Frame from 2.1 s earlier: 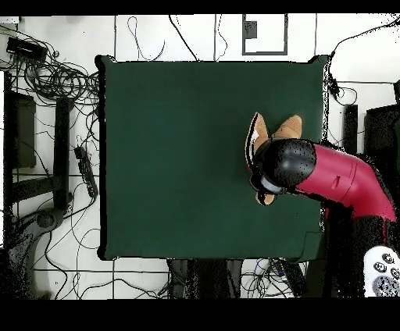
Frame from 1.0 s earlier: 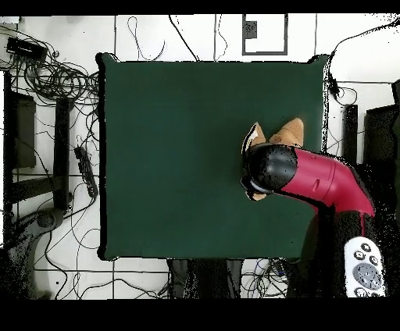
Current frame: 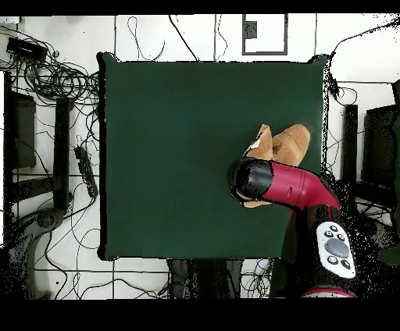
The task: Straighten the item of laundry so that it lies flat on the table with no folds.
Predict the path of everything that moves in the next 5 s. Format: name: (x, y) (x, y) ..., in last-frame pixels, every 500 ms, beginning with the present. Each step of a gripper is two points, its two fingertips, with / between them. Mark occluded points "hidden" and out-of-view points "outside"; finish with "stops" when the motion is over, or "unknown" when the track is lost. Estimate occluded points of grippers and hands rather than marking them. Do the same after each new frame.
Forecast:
gripper: (251, 175)/(251, 175) (246, 181)/(246, 181) (238, 180)/(250, 185) (237, 180)/(248, 185) (242, 177)/(254, 182) (253, 169)/(267, 175) (265, 148)/(278, 155) (269, 129)/(283, 135) (268, 128)/(281, 134) (262, 133)/(274, 138) (259, 134)/(271, 139)

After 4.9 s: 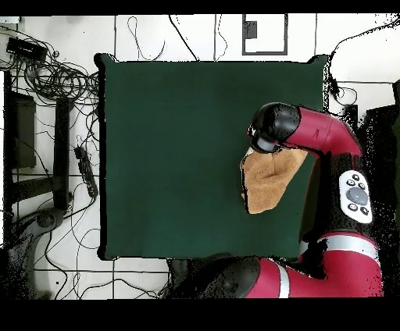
gripper: (259, 134)/(271, 140) (259, 133)/(271, 138) (260, 131)/(271, 136) (257, 134)/(269, 139) (254, 141)/(265, 146) (255, 144)/(266, 149) (255, 142)/(266, 148) (250, 141)/(261, 146) (251, 144)/(262, 149) (259, 146)/(270, 152) (263, 145)/(273, 150)

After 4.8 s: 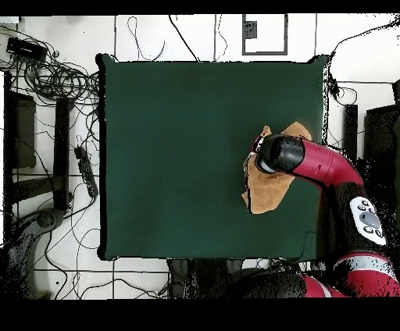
tan towel: (274, 167) (275, 167) (275, 167) (275, 167) (275, 167) (272, 167) (267, 165) (264, 164) (262, 165) stops
gripper: (262, 145)/(272, 151) (262, 147)/(273, 152) (263, 148)/(271, 152) (266, 150)/(266, 150) (266, 151)/(266, 151) (260, 149)/(260, 149) (251, 147)/(251, 147) (244, 147)/(244, 147) (240, 152)/(240, 152) (237, 160)/(237, 160) (234, 160)/(234, 160)

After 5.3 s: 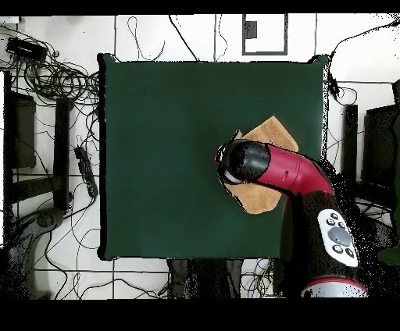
tan towel: (258, 165) (256, 165) (253, 165) (252, 165) (249, 165) (245, 164) (242, 164) (242, 164) (240, 165) (240, 165) (236, 166)
gripper: (233, 159)/(233, 159) (228, 158)/(228, 158) (222, 160)/(222, 160) (219, 160)/(219, 160) (214, 161)/(214, 161) (208, 159)/(208, 159) (204, 156)/(204, 156) (203, 156)/(203, 156) (201, 157)/(201, 157) (199, 157)/(199, 157) (197, 157)/(197, 157)

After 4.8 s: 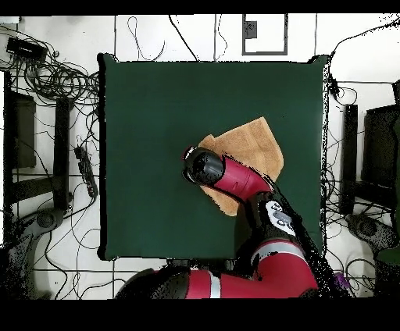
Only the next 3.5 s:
tan towel: (239, 165) (233, 167) (225, 168) stops
gripper: (198, 157)/(198, 157) (192, 161)/(192, 161) (182, 167)/(182, 167) (181, 165)/(181, 165) (181, 165)/(181, 165) (181, 164)/(181, 164) (176, 162)/(186, 167) (178, 161)/(189, 167)

